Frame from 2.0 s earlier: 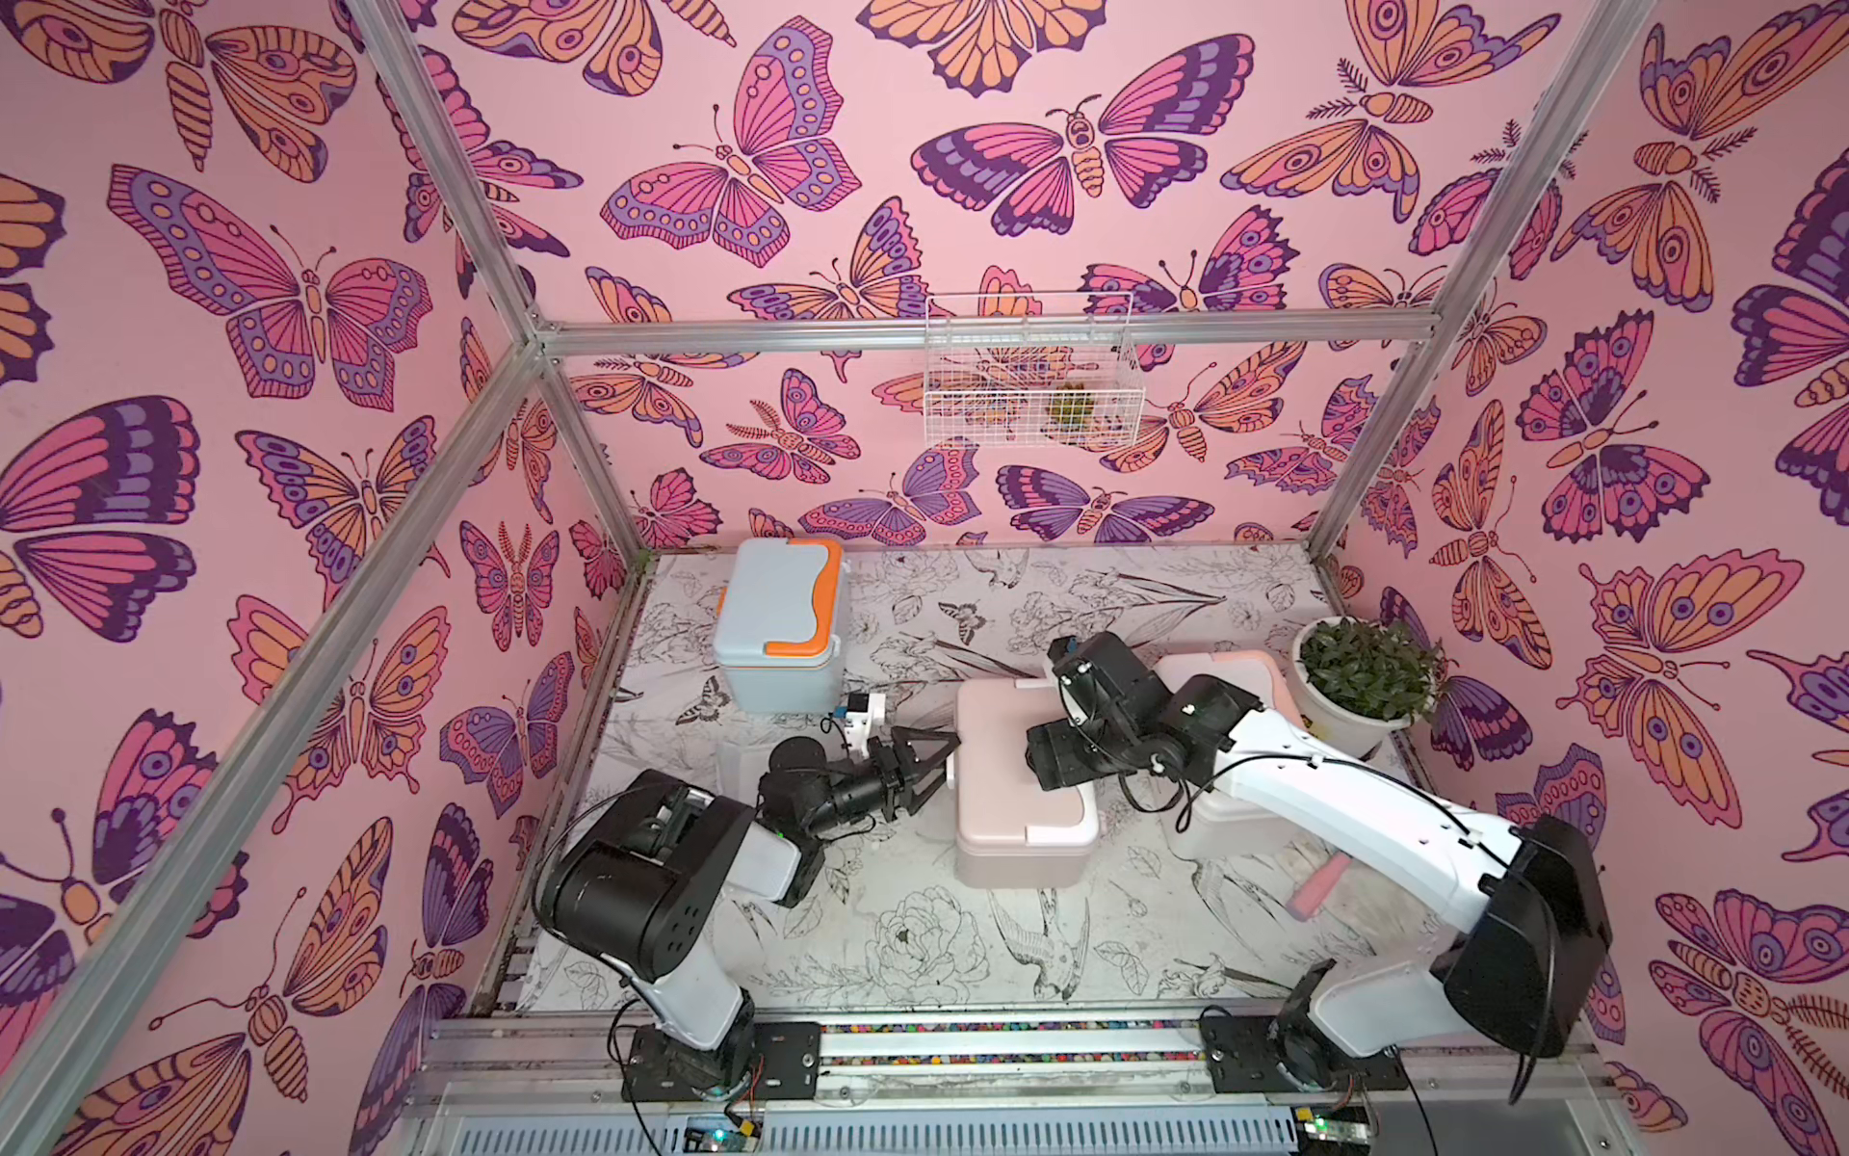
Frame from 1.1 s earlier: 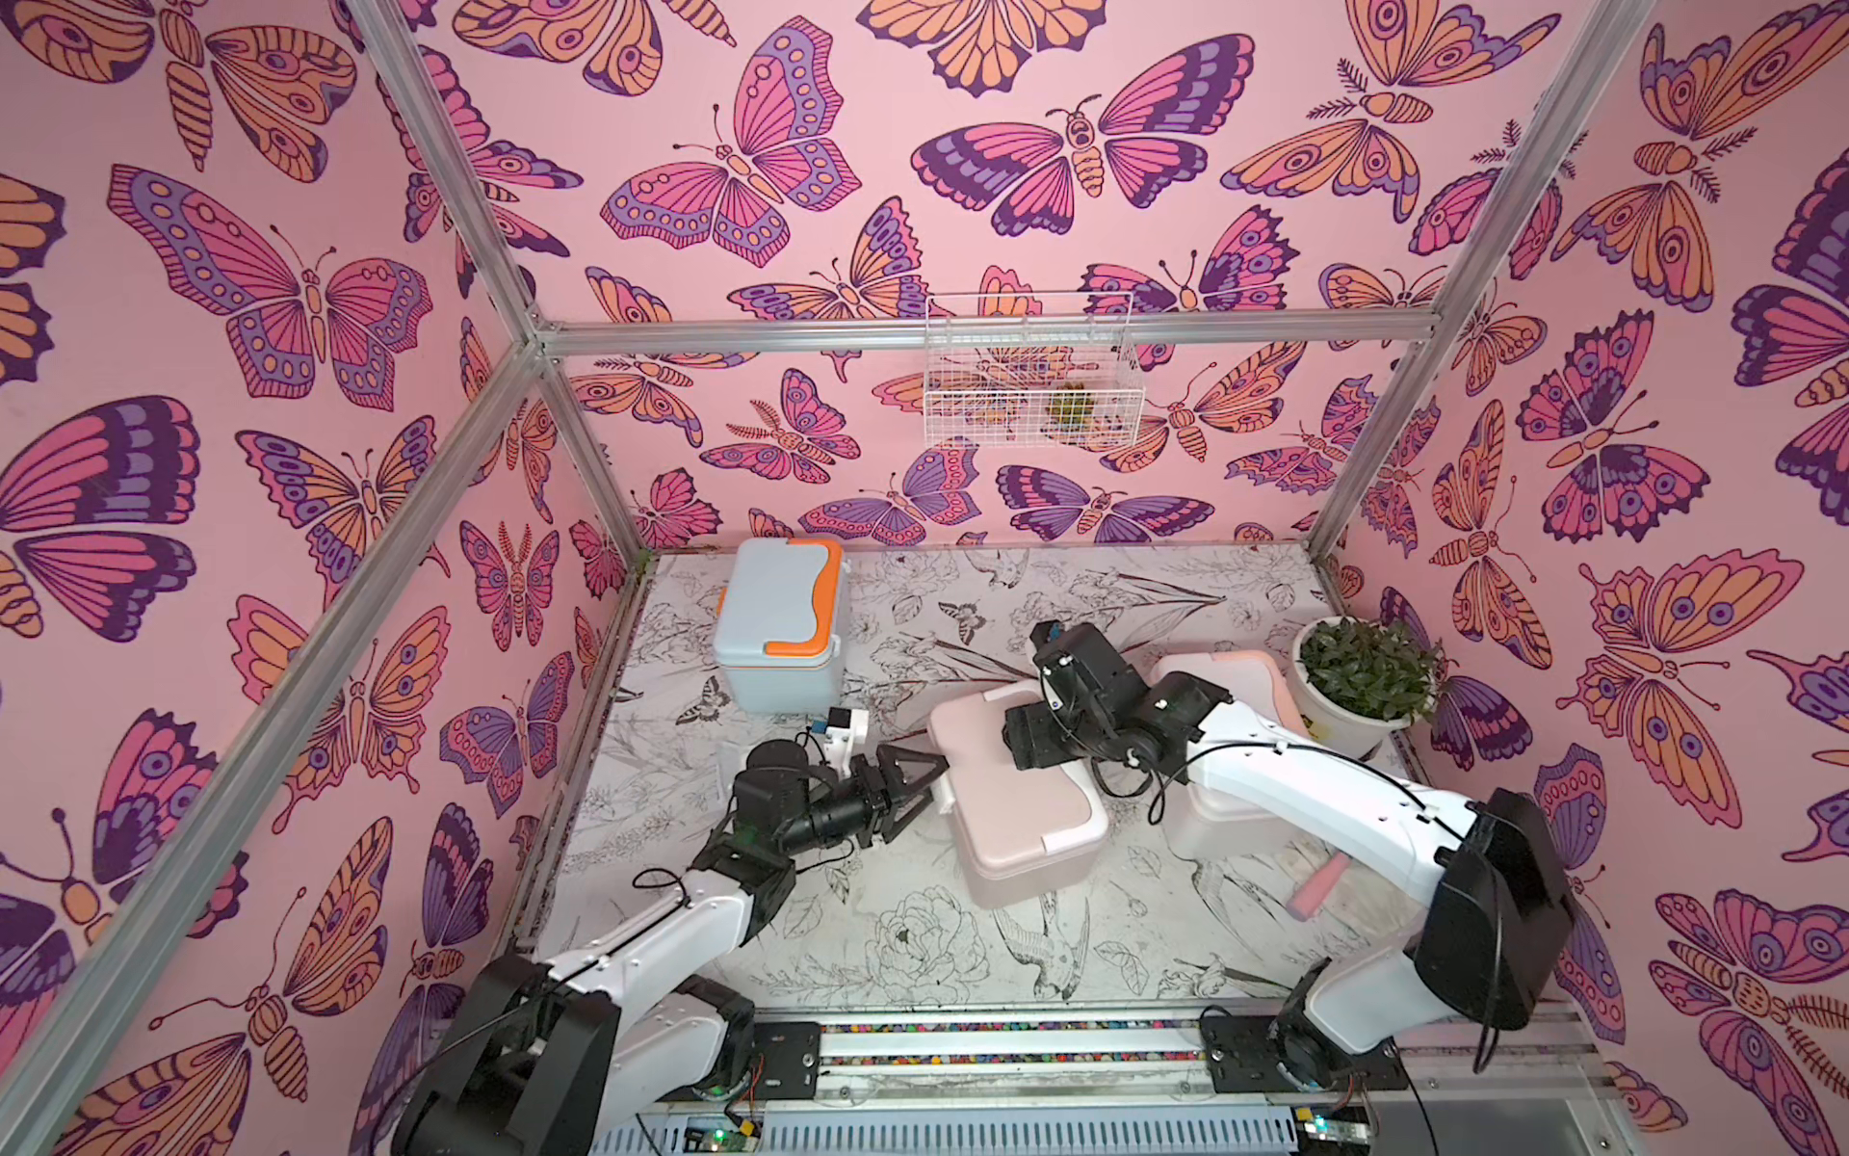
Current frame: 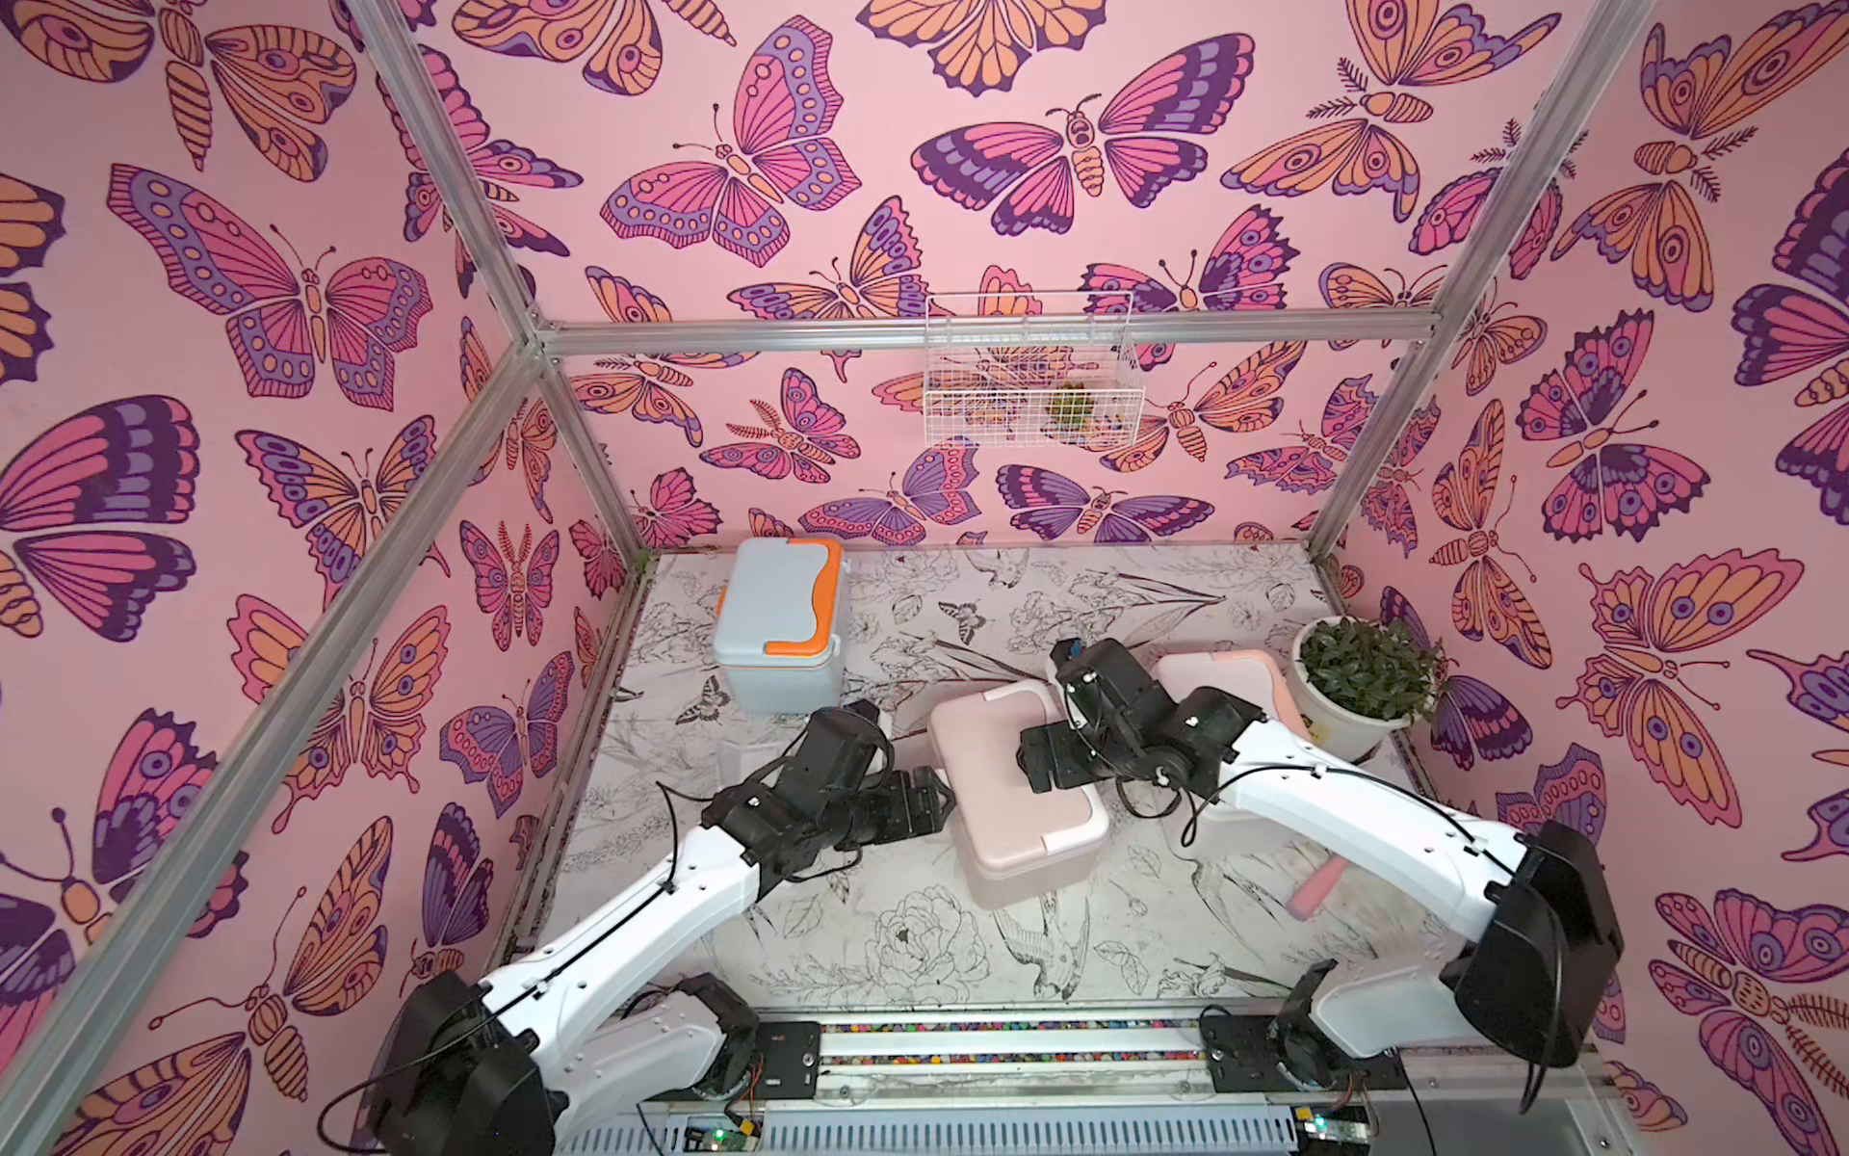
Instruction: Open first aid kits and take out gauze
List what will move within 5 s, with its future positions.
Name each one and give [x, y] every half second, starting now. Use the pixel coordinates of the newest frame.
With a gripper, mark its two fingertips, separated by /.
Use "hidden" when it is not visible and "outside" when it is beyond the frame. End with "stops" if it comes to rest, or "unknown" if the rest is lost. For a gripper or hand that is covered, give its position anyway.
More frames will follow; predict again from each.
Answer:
robot's left gripper: [893, 813]/[952, 799] [863, 832]/[919, 818] [906, 792]/[951, 779] [932, 786]/[975, 766] [942, 781]/[983, 759] [945, 780]/[986, 754] [947, 779]/[980, 745] [950, 781]/[979, 741] [955, 773]/[980, 731] [972, 746]/[992, 705] [1017, 702]/[1036, 664]
robot's right gripper: [1018, 759]/[1084, 746] [1017, 759]/[1083, 746] [1051, 782]/[1107, 770] [1053, 786]/[1102, 777] [1044, 785]/[1093, 776] [1036, 784]/[1084, 775] [1034, 776]/[1082, 772] [1029, 779]/[1084, 775] [1030, 779]/[1092, 776] [1047, 766]/[1116, 763] [1085, 756]/[1151, 752]

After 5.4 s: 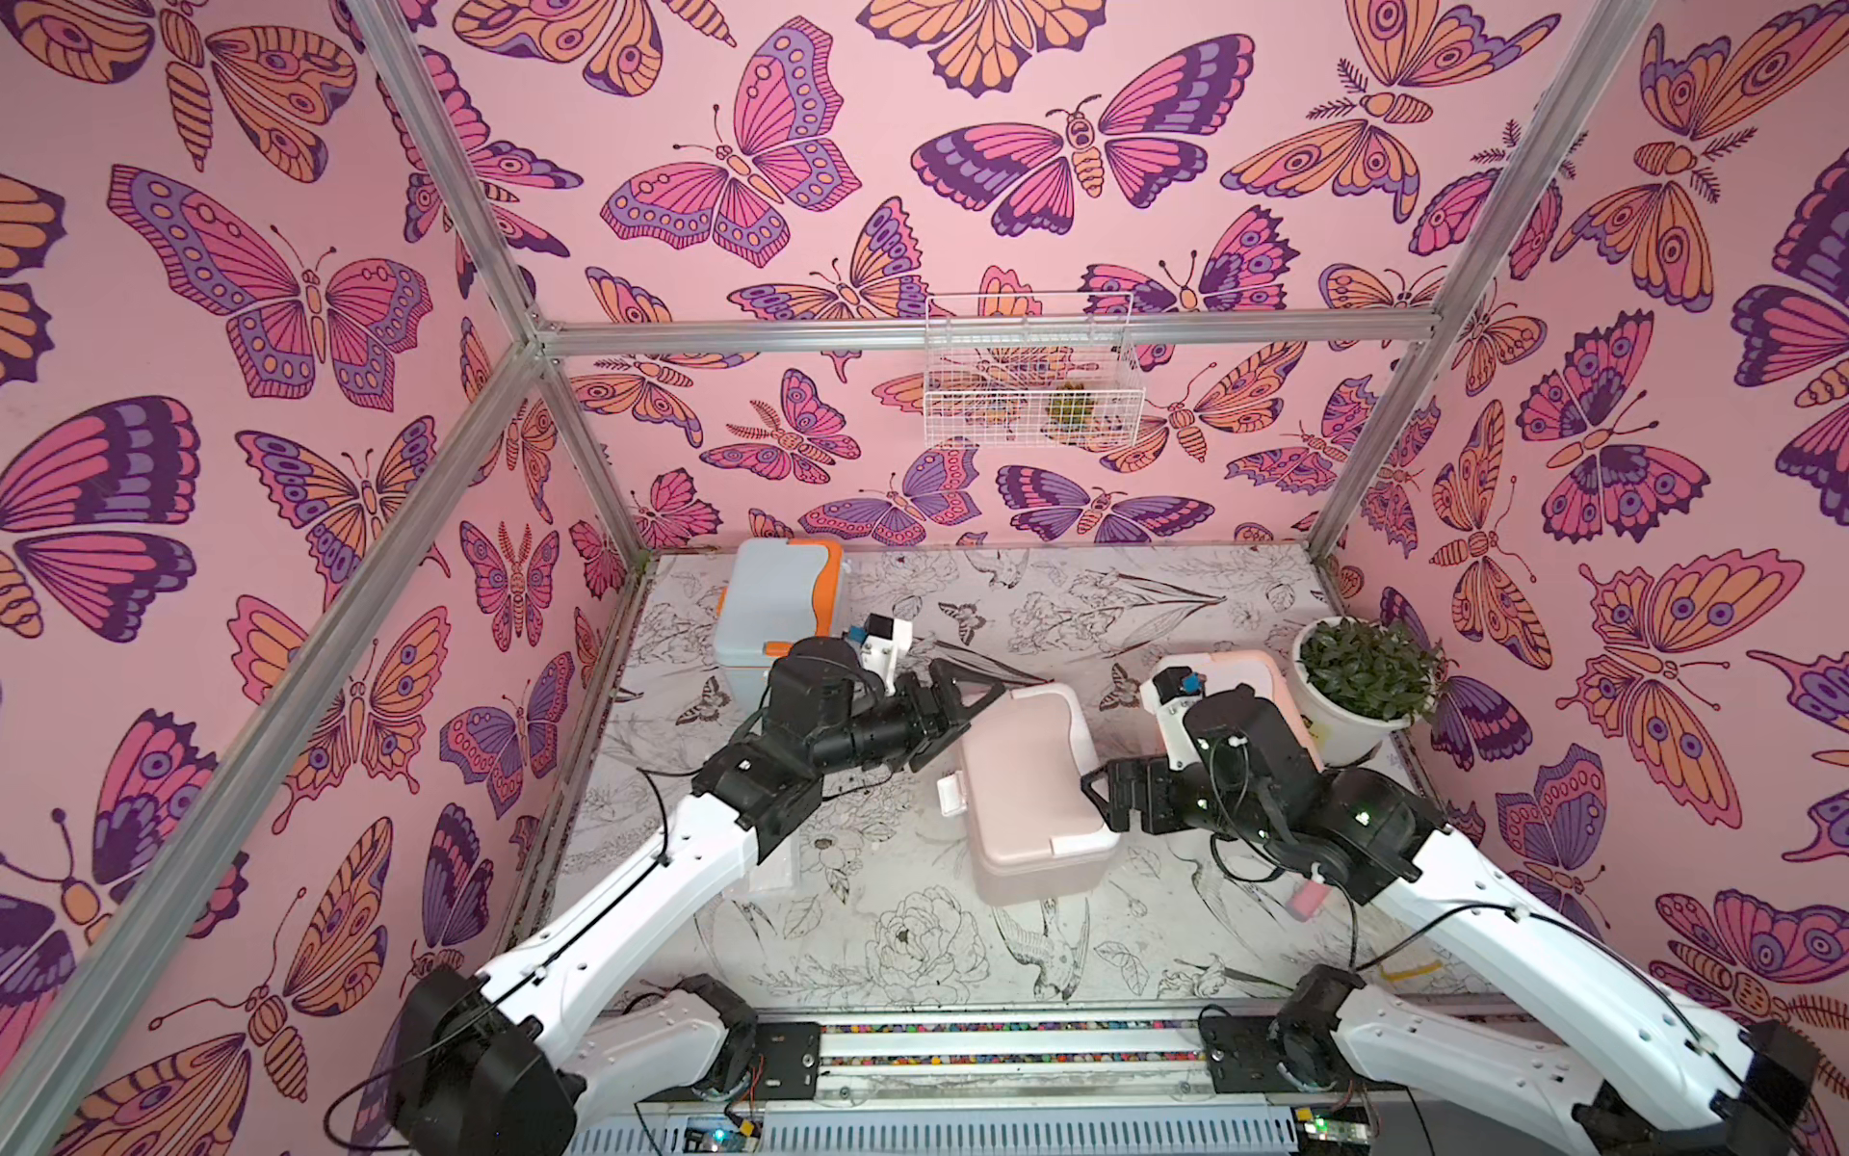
robot's left gripper: [969, 721]/[1003, 686] [941, 782]/[985, 748] [958, 778]/[1002, 746] [964, 772]/[1009, 740] [966, 776]/[1018, 743] [967, 777]/[1019, 744] [966, 778]/[1019, 746] [973, 778]/[1020, 738] [993, 762]/[1029, 720] [1062, 715]/[1097, 677] [1150, 713]/[1207, 690]
robot's right gripper: [1082, 780]/[1151, 775] [1072, 797]/[1131, 792] [1062, 795]/[1113, 790] [1059, 793]/[1109, 789] [1053, 791]/[1106, 787] [1047, 792]/[1104, 788] [1044, 791]/[1102, 787] [1041, 786]/[1099, 784] [1043, 775]/[1106, 774] [1089, 760]/[1150, 754] [1122, 766]/[1177, 760]

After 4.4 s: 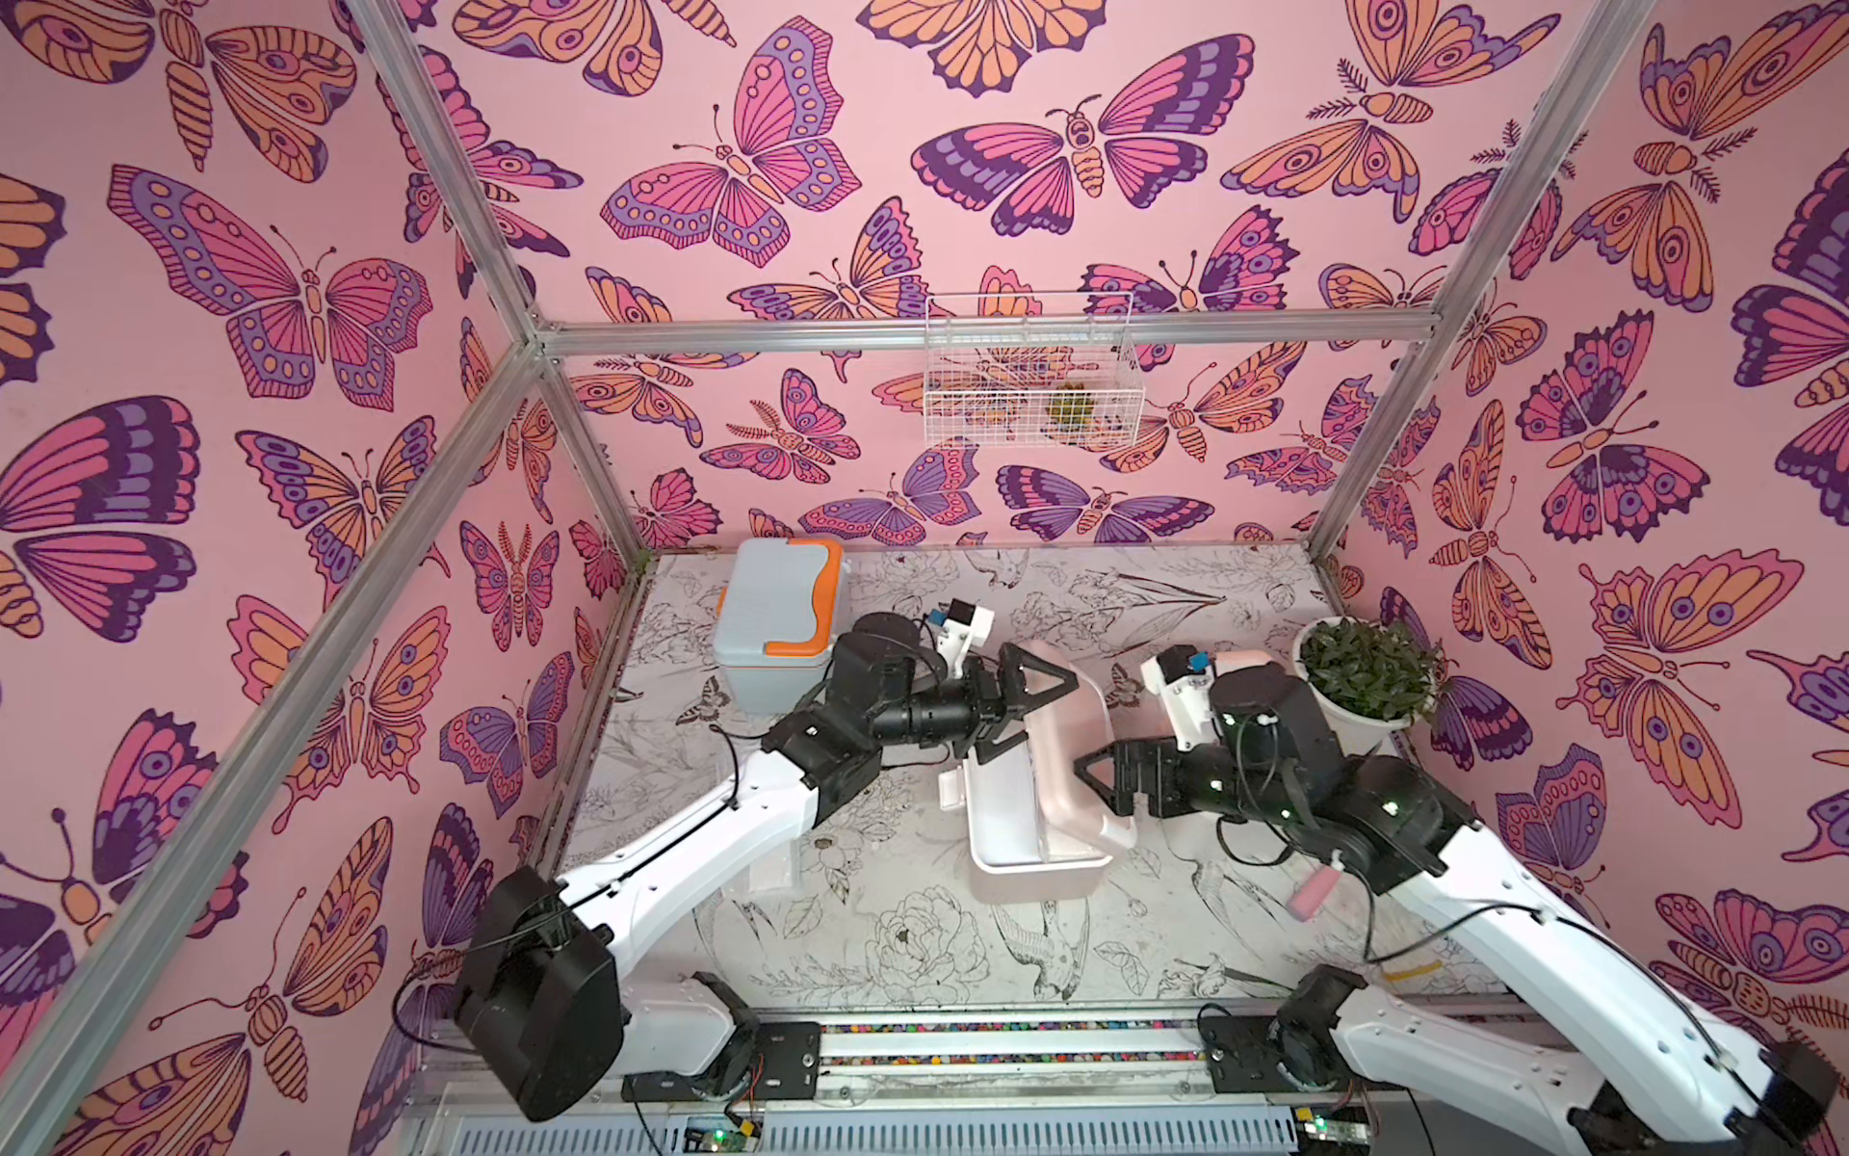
pink first aid kit: [1046, 786] [1057, 769] [1072, 769] stops
white gauze packet: hidden [1060, 743] [1060, 743] [1060, 743] [1060, 743] [1060, 743] [1036, 733] [945, 722] [853, 769] [845, 769] [837, 769]
robot's left gripper: [1044, 724]/[1078, 684] [1148, 712]/[1202, 686] [1066, 700]/[1138, 694] [981, 720]/[1027, 726] [1010, 710]/[1035, 714] [1023, 726]/[1031, 728] [1026, 707]/[1028, 707] [898, 695]/[900, 695] [833, 743]/[835, 743] [817, 743]/[820, 743] [796, 745]/[820, 744]
robot's right gripper: [1075, 762]/[1137, 758] [1115, 767]/[1172, 760] [1154, 769]/[1205, 769] [1167, 777]/[1214, 778] [1164, 782]/[1210, 783] [1162, 784]/[1207, 785] [1162, 783]/[1207, 785] [1158, 781]/[1204, 783] [1153, 779]/[1197, 781] stops

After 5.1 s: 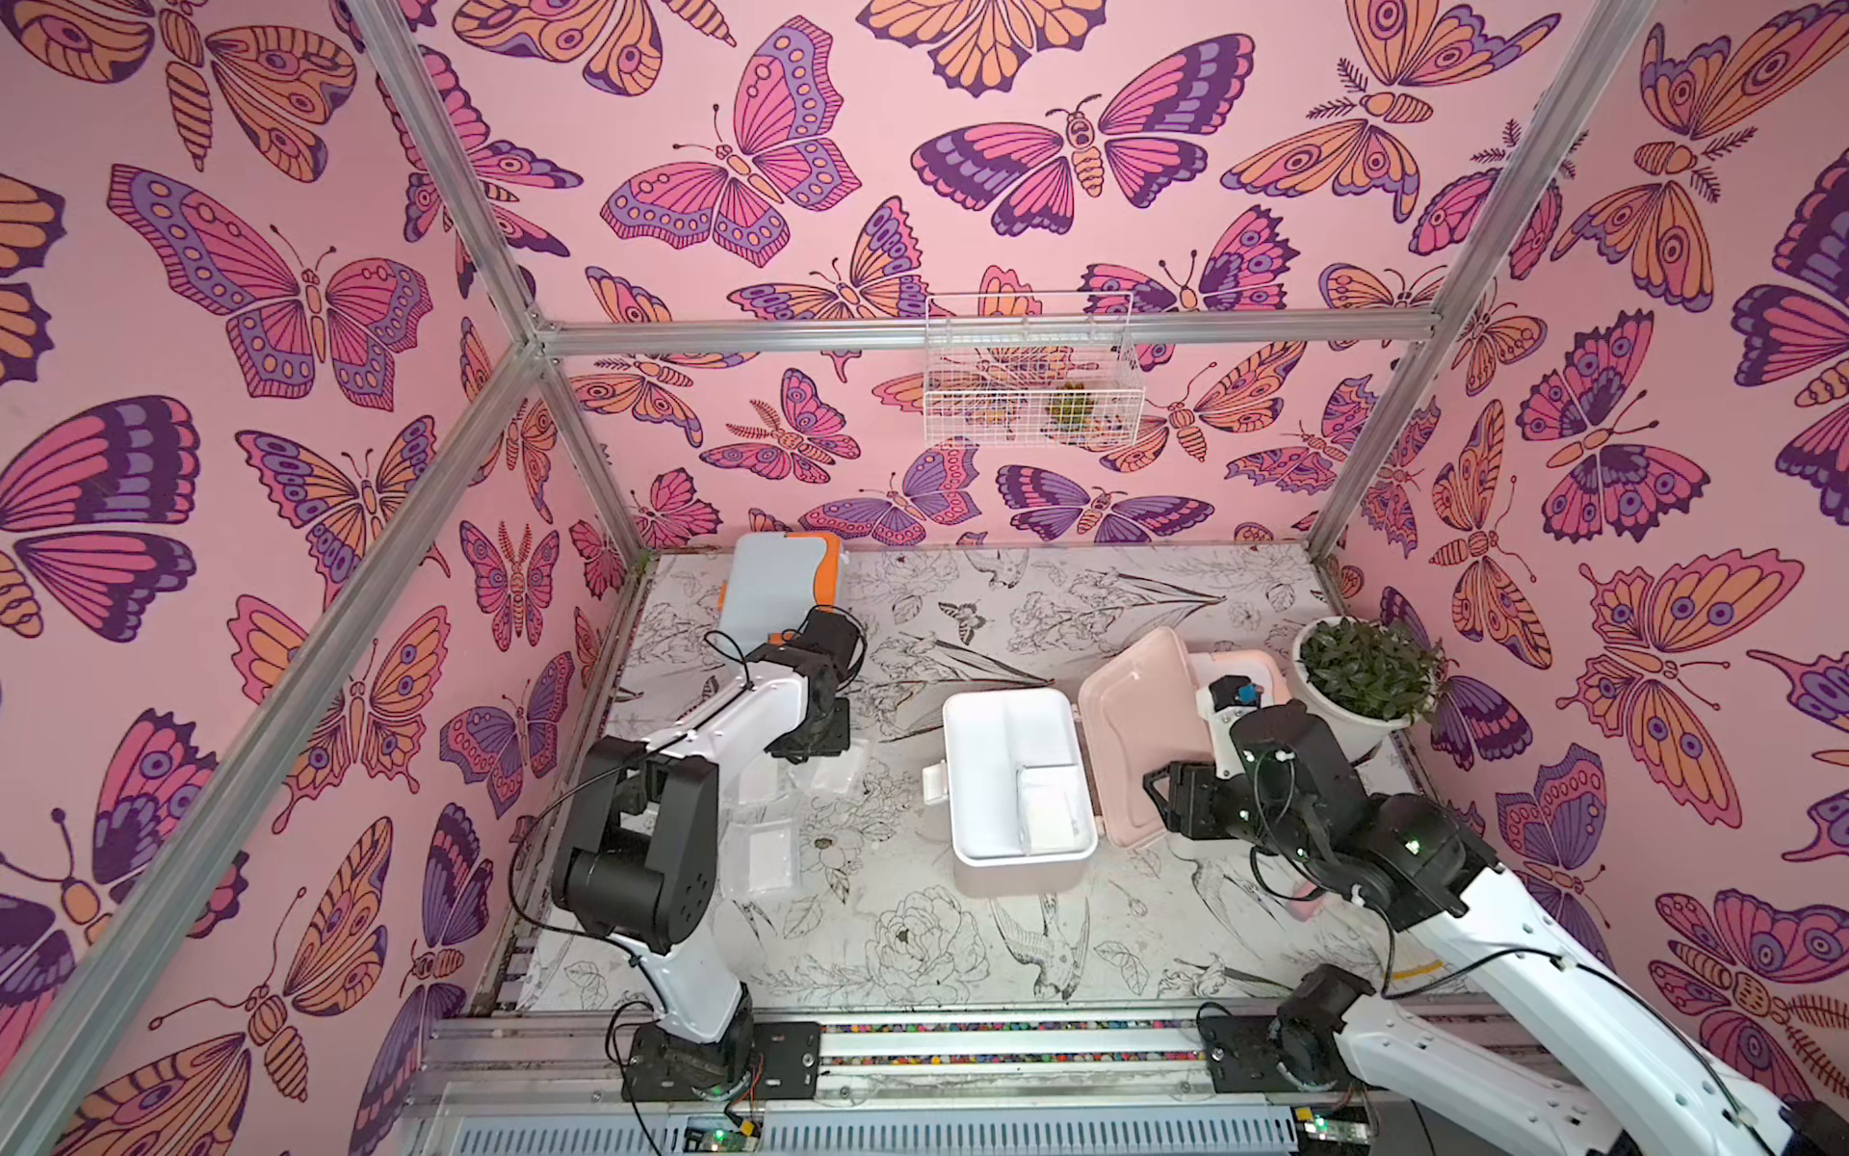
white gauze packet: [1046, 809] [1042, 809] [1040, 809] [1040, 809] [1040, 807] [1034, 799] [967, 788] [870, 802] [850, 842] stops
robot's left gripper: [793, 744]/[822, 743] [790, 734]/[859, 727] [897, 739]/[951, 745] [984, 778]/[1021, 789] [1006, 787]/[1022, 792] [1019, 789]/[1021, 789] [944, 751]/[946, 751] [829, 791]/[831, 791] [824, 814]/[826, 814] [814, 817]/[816, 817] [805, 818]/[822, 818]

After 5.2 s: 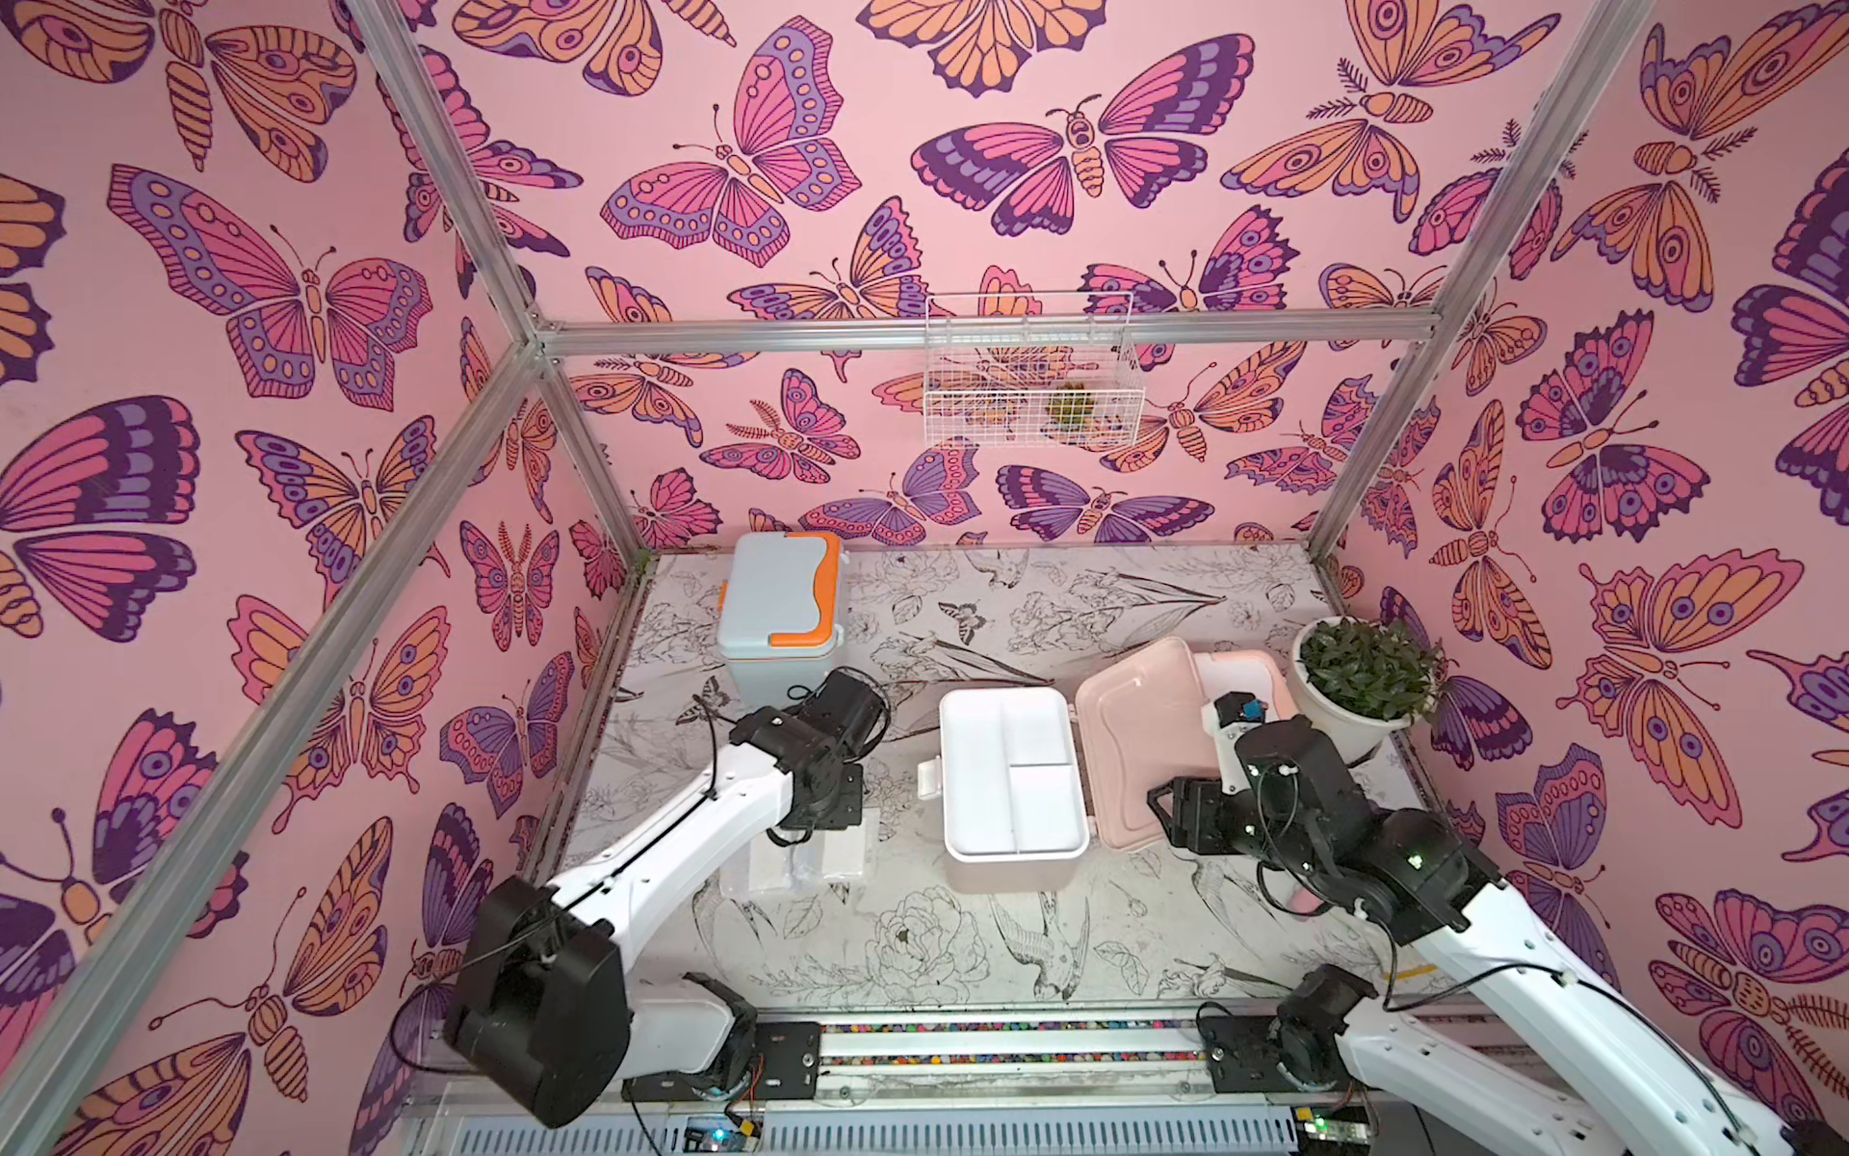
white divided tray: [1011, 775] [1011, 775] [1011, 775] [1012, 775] [1013, 775] [1015, 775] [1015, 775] [1007, 779] [1005, 778] [1033, 757] [1167, 738]
robot's left gripper: [807, 809]/[831, 809] [824, 769]/[884, 763] [867, 763]/[926, 765] [858, 790]/[919, 779] [886, 799]/[944, 789] [949, 830]/[1000, 831] [957, 835]/[1006, 840] [933, 842]/[981, 844] [927, 846]/[975, 846] [912, 827]/[962, 831] [873, 790]/[925, 818]
robot's right gripper: [1148, 797]/[1196, 799] [1170, 781]/[1235, 785] [1183, 755]/[1252, 756] [1064, 777]/[1113, 766] [988, 783]/[1020, 776] [993, 790]/[1016, 786] [1003, 791]/[1014, 790] [1001, 795]/[1002, 795] [999, 794]/[1001, 794] [1024, 769]/[1025, 768] [1178, 748]/[1179, 748]

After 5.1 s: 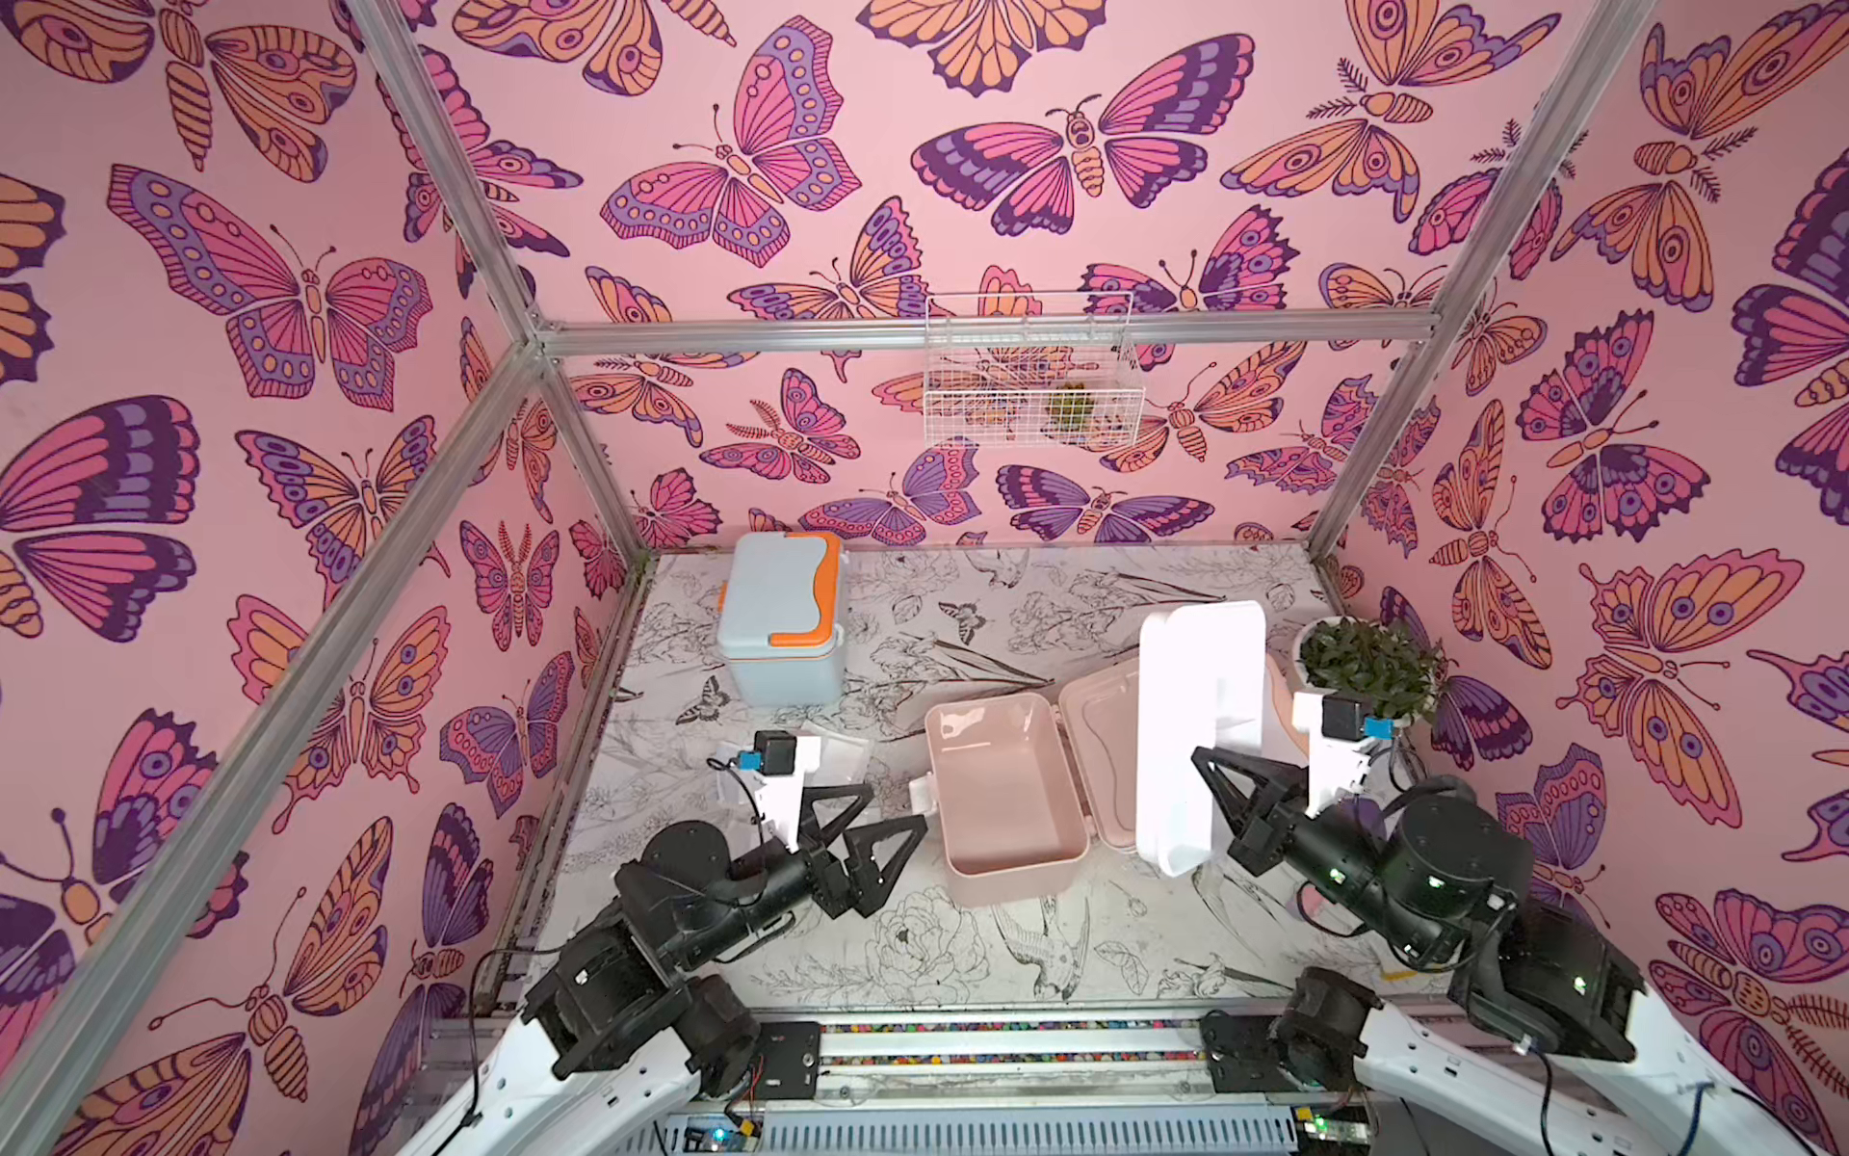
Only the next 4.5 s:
white divided tray: [1199, 734] [1151, 746] [1094, 750] [1056, 755] [1035, 767] [1014, 779] stops
robot's left gripper: [872, 789]/[924, 819] [886, 787]/[942, 812] [907, 775]/[976, 799] [823, 805]/[887, 826] [812, 810]/[878, 826] [812, 811]/[879, 826] [819, 815]/[887, 827] [856, 818]/[925, 827] [906, 805]/[965, 798] [937, 813]/[990, 800]
robot's right gripper: [1197, 749]/[1198, 748] [1155, 759]/[1155, 759] [1113, 767]/[1115, 766] [997, 768]/[998, 768] [994, 792]/[996, 791] [1000, 792]/[1002, 792] [986, 801]/[1007, 799] [1051, 730]/[1132, 733] [1185, 719]/[1255, 751] [1145, 711]/[1203, 737]

